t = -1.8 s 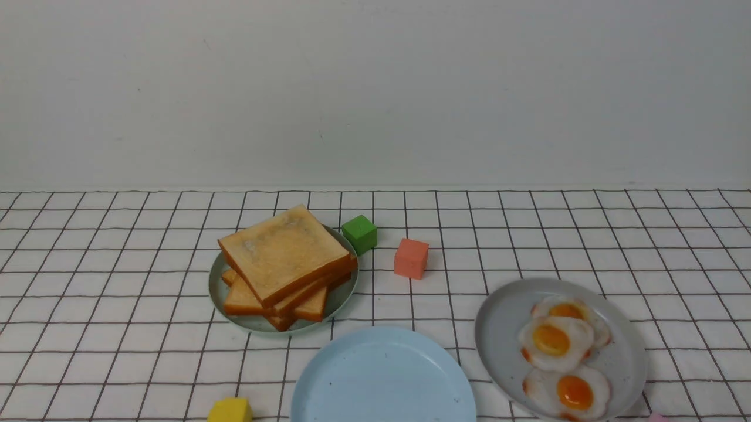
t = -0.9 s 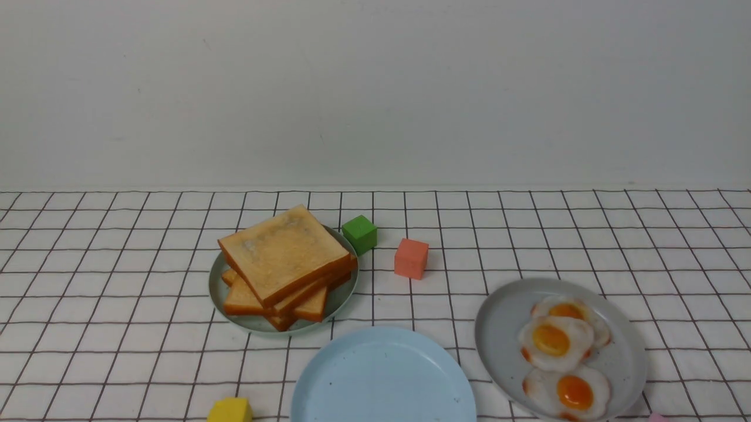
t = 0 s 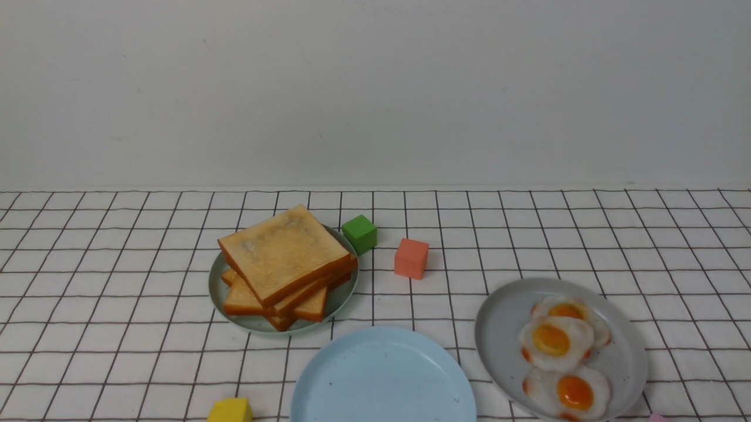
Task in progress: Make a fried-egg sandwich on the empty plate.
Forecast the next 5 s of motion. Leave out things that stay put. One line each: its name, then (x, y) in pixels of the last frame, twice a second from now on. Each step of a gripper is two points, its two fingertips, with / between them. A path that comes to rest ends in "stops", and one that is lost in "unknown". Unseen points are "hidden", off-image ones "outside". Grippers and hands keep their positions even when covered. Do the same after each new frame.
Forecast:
slice of toast: (284, 256) (284, 256) (284, 256) (284, 256) (284, 256) (284, 256) (284, 256) (284, 256) (286, 252) (321, 263) (355, 305)
robot's left gripper: outside outside outside outside outside/(22, 250) (166, 248)/(187, 234) (208, 223)/(229, 213) (210, 246)/(239, 234) (227, 239)/(231, 237) (241, 221)/(241, 221) (336, 332)/(336, 332)
robot's right gripper: outside outside outside outside outside (720, 230)/outside (724, 246)/outside (725, 251)/outside stops

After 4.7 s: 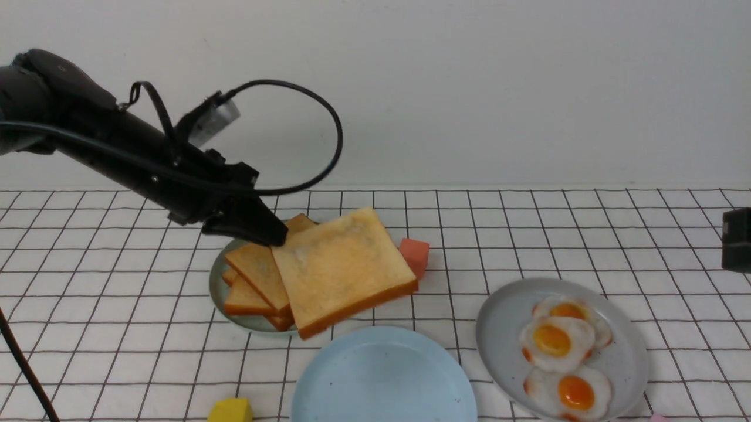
slice of toast: (344, 272) (362, 328) (380, 383) (387, 406) stops
fried egg: (556, 342) (556, 342) (556, 342) (556, 342) (556, 342) (533, 348) (473, 361) (414, 374) (405, 404) (408, 412) (408, 413)
robot's left gripper: (282, 240)/(282, 240) (336, 358)/(340, 358) (282, 323)/(328, 336) (408, 346)/(415, 353) (428, 353)/(428, 353) (422, 370)/(422, 370) (399, 364)/(399, 364) (222, 390)/(222, 390) (199, 413)/(200, 413) (279, 352)/(280, 352) (247, 265)/(247, 265)
robot's right gripper: (727, 255)/outside (720, 269)/outside (625, 322)/(650, 330) (605, 325)/(631, 347) (576, 329)/(601, 356) (570, 338)/(582, 354) (574, 327)/(580, 335) (450, 346)/(456, 351) (409, 400)/(437, 411) (525, 302)/(569, 293) (631, 342)/(664, 314)

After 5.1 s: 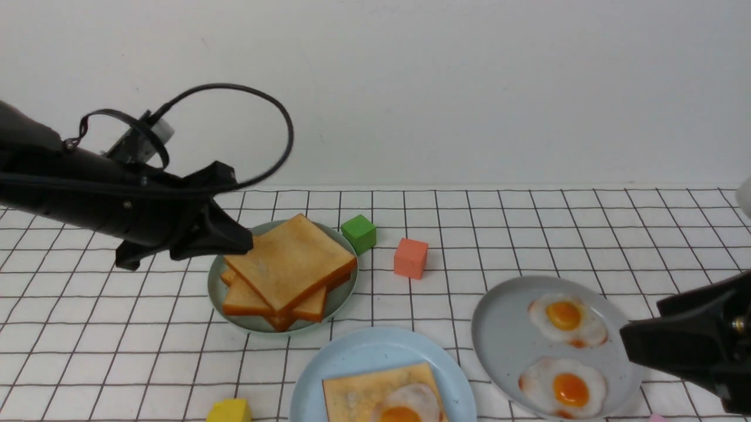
slice of toast: (291, 264) (291, 264) (292, 264) (297, 265) (316, 285) (379, 368) (394, 392) (388, 397) stops
robot's left gripper: (247, 243)/(247, 243) (229, 250)/(249, 232) (216, 265)/(239, 245) (235, 266)/(253, 249) (252, 234)/(255, 233) (330, 346)/(333, 345) (340, 369)/(345, 368) (305, 370)/(338, 365) (255, 335)/(297, 329) outside outside
robot's right gripper: (627, 344)/(660, 318) (609, 313)/(655, 274) (613, 294)/(614, 292) (611, 290)/(611, 290) (608, 292)/(608, 291) (606, 315)/(608, 313) (609, 343)/(611, 340) (627, 337)/(632, 332) outside outside outside

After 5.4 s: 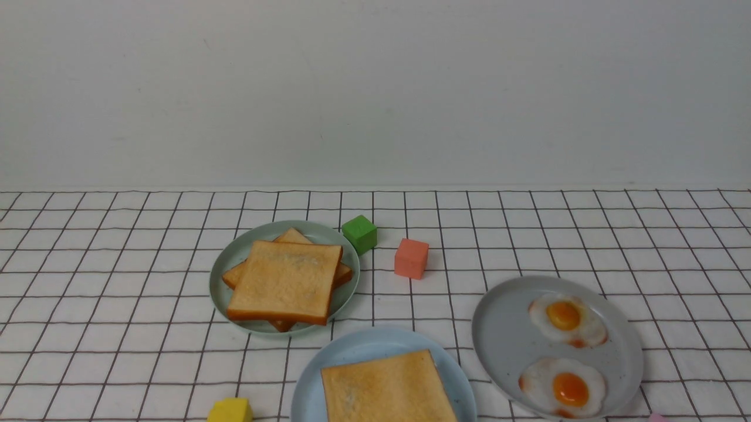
robot's left gripper: outside outside (14, 415)/(15, 415) outside outside outside stops

